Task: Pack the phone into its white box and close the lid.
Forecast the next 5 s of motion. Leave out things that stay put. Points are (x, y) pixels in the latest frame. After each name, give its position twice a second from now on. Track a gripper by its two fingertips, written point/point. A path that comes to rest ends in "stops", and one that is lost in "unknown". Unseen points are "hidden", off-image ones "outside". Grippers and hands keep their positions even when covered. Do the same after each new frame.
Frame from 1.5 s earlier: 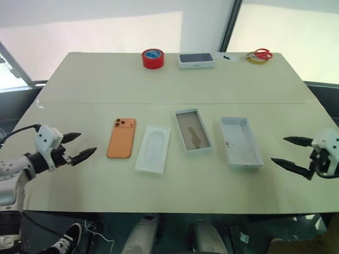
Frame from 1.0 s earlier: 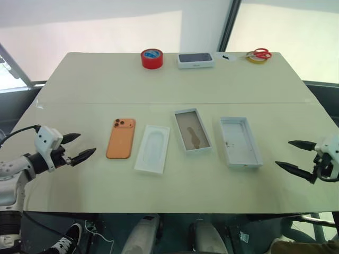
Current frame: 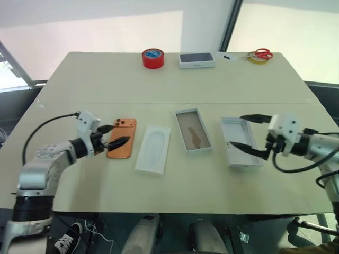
white insert tray: (153, 149) (153, 149) (154, 149) (156, 147) (154, 131) (152, 120) (164, 118) (179, 129) (181, 133) (178, 136) (177, 137)
white box base with brown interior: (193, 131) (193, 131) (193, 131) (193, 131) (194, 132) (189, 134) (181, 138) (181, 138) (180, 138) (178, 139) (177, 139)
left gripper: (115, 126)/(130, 137) (135, 134)/(142, 141) (156, 142)/(155, 144) (149, 142)/(148, 143) (145, 128)/(144, 130) (143, 118)/(142, 120) (154, 117)/(154, 119) (170, 126)/(169, 128) (168, 126)/(167, 129) (147, 125)/(149, 130) (120, 126)/(129, 135)
right gripper: (239, 117)/(229, 142) (229, 119)/(220, 144) (219, 121)/(210, 147) (203, 129)/(197, 154) (191, 142)/(189, 157) (182, 148)/(180, 156) (191, 141)/(187, 157) (226, 128)/(217, 149) (218, 122)/(210, 138) (192, 124)/(188, 133) (177, 148)/(177, 150)

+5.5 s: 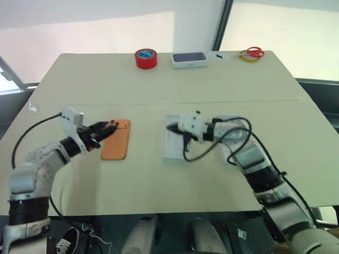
orange phone: (118, 139) (118, 139) (122, 139) (124, 137) (124, 134) (125, 131) (129, 129) (133, 127) (141, 117) (153, 129) (163, 133)
white insert tray: (176, 137) (177, 137) (177, 137) (177, 137) (177, 137) (175, 138) (176, 138) (175, 136) (167, 138) stops
white box base with brown interior: (176, 139) (177, 139) (177, 139) (177, 139) (177, 139) (176, 139) (176, 139) (175, 138) (167, 139) stops
left gripper: (113, 122)/(119, 125) (108, 132)/(106, 135) (117, 136)/(114, 139) (124, 137)/(122, 140) (127, 135)/(125, 138) (127, 133)/(125, 135) (132, 131)/(130, 133) (136, 129)/(133, 132) (144, 121)/(141, 123) (156, 130)/(154, 133) (166, 132)/(163, 135)
right gripper: (166, 126)/(166, 128) (130, 129)/(130, 132) (132, 136)/(132, 139) (133, 139)/(133, 142) (132, 136)/(131, 142) (142, 138)/(141, 149) (168, 154)/(169, 165) (172, 157)/(172, 160) (164, 158)/(164, 161) (175, 129)/(171, 152) (190, 126)/(185, 148)

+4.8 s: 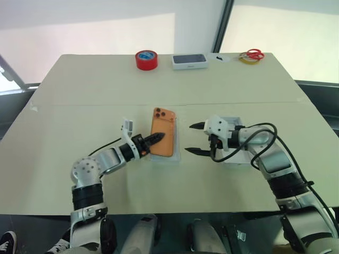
orange phone: (163, 132) (164, 134) (165, 137) (167, 138) (183, 140) (201, 143) (201, 143) (202, 143) (202, 143) (200, 142) (198, 142)
white insert tray: (165, 138) (165, 138) (165, 138) (167, 138) (183, 141) (201, 143) (201, 143) (202, 143) (202, 143) (200, 143) (198, 142)
white box base with brown interior: (165, 139) (165, 139) (165, 139) (167, 139) (183, 142) (201, 144) (202, 144) (202, 144) (202, 144) (201, 144) (199, 143)
white box lid with phone picture: (234, 142) (234, 142) (234, 142) (235, 142) (240, 142) (246, 143) (247, 143) (248, 143) (248, 143) (245, 142) (239, 121)
left gripper: (165, 133)/(163, 136) (167, 130)/(164, 134) (157, 127)/(155, 131) (147, 131)/(146, 134) (168, 140)/(167, 142) (182, 141)/(182, 144) (166, 135)/(168, 142) (149, 130)/(153, 140) (147, 130)/(151, 142) (149, 130)/(153, 143) (151, 132)/(153, 138)
right gripper: (189, 126)/(184, 149) (191, 124)/(186, 146) (192, 124)/(188, 141) (190, 130)/(188, 136) (198, 138)/(198, 140) (216, 140)/(215, 142) (226, 141)/(220, 145) (235, 141)/(226, 147) (232, 142)/(225, 146) (227, 143)/(224, 146) (225, 126)/(223, 131)

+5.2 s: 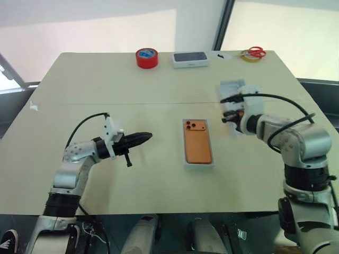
white box lid with phone picture: (237, 108) (179, 101) (168, 138) (179, 141) (192, 143) (197, 144) (197, 144) (196, 145) (201, 142) stops
left gripper: (152, 134)/(153, 135) (154, 130)/(155, 131) (156, 134)/(157, 136) (167, 137)/(167, 139) (178, 139)/(179, 140) (172, 146)/(172, 148) (183, 139)/(183, 140) (172, 141)/(172, 143) (184, 146)/(184, 147) (186, 142)/(186, 143) (186, 135)/(186, 137)
right gripper: (223, 114)/(222, 120) (173, 103)/(171, 103) (164, 137)/(162, 138) (183, 133)/(181, 135) (206, 129)/(204, 131) (212, 133)/(212, 134) (211, 133)/(211, 134) (212, 133)/(211, 135) (216, 134)/(215, 135) (218, 132)/(217, 134) (221, 125)/(221, 127)

